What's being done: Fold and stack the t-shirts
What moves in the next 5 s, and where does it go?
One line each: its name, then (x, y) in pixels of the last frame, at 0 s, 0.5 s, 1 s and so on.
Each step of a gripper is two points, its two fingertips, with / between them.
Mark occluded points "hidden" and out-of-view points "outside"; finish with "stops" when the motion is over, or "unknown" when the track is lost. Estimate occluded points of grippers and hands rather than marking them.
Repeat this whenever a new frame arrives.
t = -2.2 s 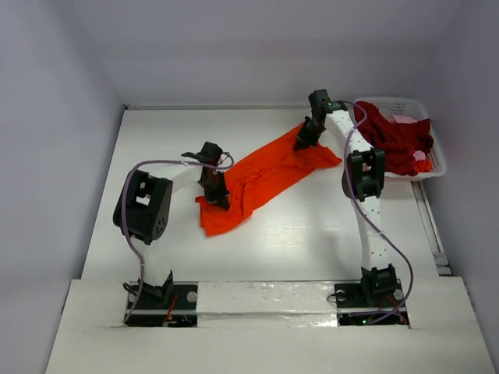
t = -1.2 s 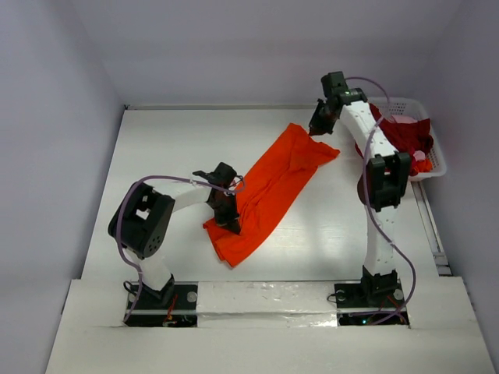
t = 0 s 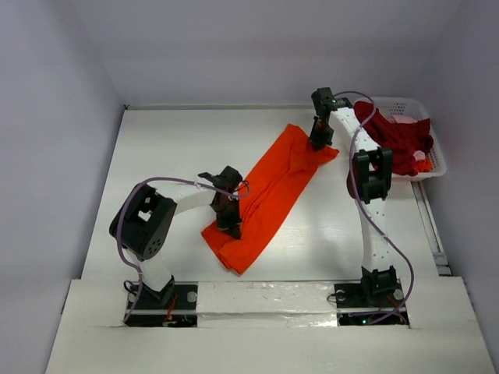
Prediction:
orange t-shirt: (267, 196) (267, 197) (266, 199) (265, 199) (265, 200) (266, 201) (269, 207) (278, 222) (281, 228) stops
left gripper: (238, 240)/(241, 238) (237, 241)/(240, 239) (237, 243)/(240, 241) (235, 246)/(238, 245) (233, 247)/(236, 246) (234, 244)/(237, 242) (241, 251)/(244, 249) (258, 275)/(261, 273) (265, 284)/(268, 283) (264, 236)/(268, 235) (253, 168)/(257, 168)
right gripper: (313, 150)/(316, 152) (306, 159)/(308, 160) (298, 163)/(301, 163) (295, 163)/(298, 164) (295, 163)/(297, 164) (294, 163)/(297, 164) (293, 162)/(295, 163) (290, 159)/(292, 161) (286, 160)/(288, 161) (286, 157)/(288, 158) (301, 155)/(303, 157)

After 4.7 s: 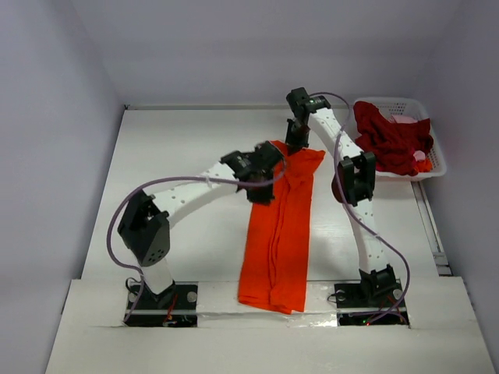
orange t-shirt: (281, 228) (281, 228) (281, 228) (281, 228) (281, 227) (274, 217) (266, 202) stops
left gripper: (264, 204)/(268, 203) (257, 168)/(260, 167) (265, 167)/(268, 166) (273, 167)/(276, 165) (272, 165)/(275, 164) (258, 157)/(261, 156) (244, 147)/(246, 145) (241, 145)/(243, 143) (242, 145)/(244, 143) (245, 145)/(247, 143) (215, 138)/(229, 131)
right gripper: (288, 154)/(290, 156) (302, 156)/(304, 158) (304, 158)/(306, 160) (306, 161)/(308, 162) (304, 161)/(306, 162) (299, 159)/(302, 160) (296, 161)/(299, 162) (292, 164)/(294, 166) (291, 164)/(293, 165) (291, 161)/(294, 163) (293, 159)/(298, 161)

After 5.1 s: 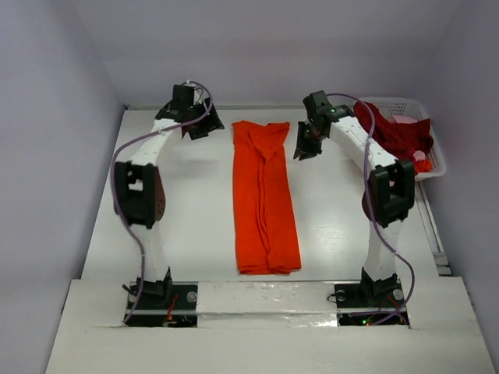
left gripper: (207, 136)/(225, 128) (206, 215)/(222, 208) (228, 250)/(241, 241) (237, 265)/(252, 256) (242, 269)/(260, 261) (236, 266)/(256, 259) (231, 268)/(252, 261) (239, 266)/(259, 258) (240, 266)/(258, 259) (241, 269)/(253, 263) (243, 269)/(251, 266)
right gripper: (293, 159)/(299, 161) (305, 209)/(327, 211) (301, 239)/(320, 243) (288, 252)/(307, 256) (285, 253)/(304, 258) (288, 254)/(309, 260) (289, 260)/(310, 265) (282, 260)/(303, 266) (277, 257)/(298, 263) (279, 256)/(296, 261) (284, 257)/(293, 260)

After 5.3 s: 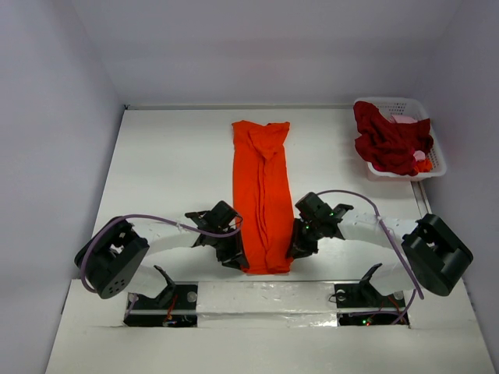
orange t-shirt: (264, 198) (264, 198) (263, 194) (262, 188) (260, 182) (259, 178) (258, 175) (257, 173) stops
left gripper: (244, 270)/(249, 268) (243, 269)/(246, 267) (246, 260)/(248, 258) (246, 247)/(248, 246) (240, 230)/(243, 229) (236, 220)/(239, 218) (235, 213)/(238, 211) (234, 203)/(237, 201) (234, 197)/(237, 195) (234, 191)/(237, 189) (233, 188)/(236, 187)
right gripper: (286, 257)/(292, 259) (288, 257)/(292, 259) (286, 249)/(289, 251) (282, 240)/(285, 242) (278, 233)/(281, 235) (276, 225)/(279, 227) (273, 216)/(276, 218) (274, 208)/(277, 209) (274, 200)/(277, 202) (274, 196)/(277, 198) (273, 191)/(276, 192)

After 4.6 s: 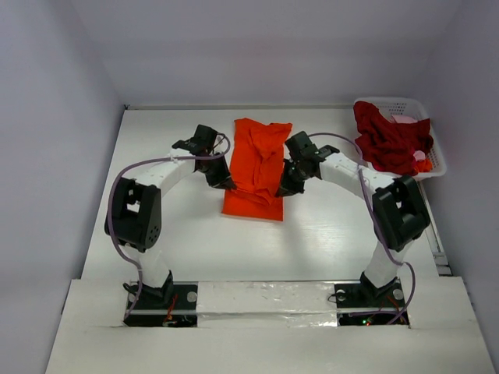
orange t-shirt: (257, 171) (257, 170) (256, 168) (255, 166) (255, 165) (253, 164) (249, 164) stops
left gripper: (235, 190)/(237, 188) (233, 188)/(236, 186) (233, 182)/(236, 180) (234, 177)/(237, 175) (234, 177)/(237, 176) (228, 178)/(242, 170) (219, 169)/(240, 157) (220, 156)/(228, 151) (222, 167)/(225, 165) (222, 178)/(225, 176) (224, 178)/(227, 176)
right gripper: (274, 196)/(278, 197) (273, 189)/(276, 191) (273, 186)/(276, 188) (273, 182)/(276, 183) (273, 180)/(276, 182) (269, 178)/(282, 184) (272, 167)/(291, 173) (275, 165)/(282, 167) (260, 179)/(264, 180) (252, 185)/(255, 185) (248, 181)/(251, 182)

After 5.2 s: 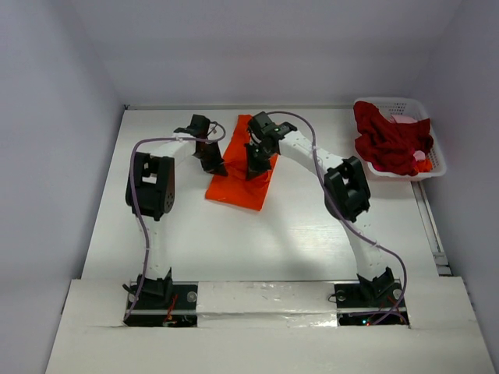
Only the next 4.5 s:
left gripper: (225, 176)/(228, 174) (228, 164)/(232, 161) (230, 157)/(234, 154) (229, 155)/(232, 152) (221, 159)/(224, 157) (219, 171)/(222, 170) (223, 171)/(225, 169) (227, 165)/(230, 163) (230, 160)/(232, 158) (223, 144)/(226, 142)
right gripper: (246, 179)/(249, 180) (244, 177)/(247, 178) (245, 165)/(248, 166) (251, 182)/(254, 182) (251, 186)/(254, 187) (248, 178)/(251, 179) (254, 174)/(257, 175) (258, 169)/(261, 170) (266, 163)/(269, 163) (266, 158)/(269, 159)

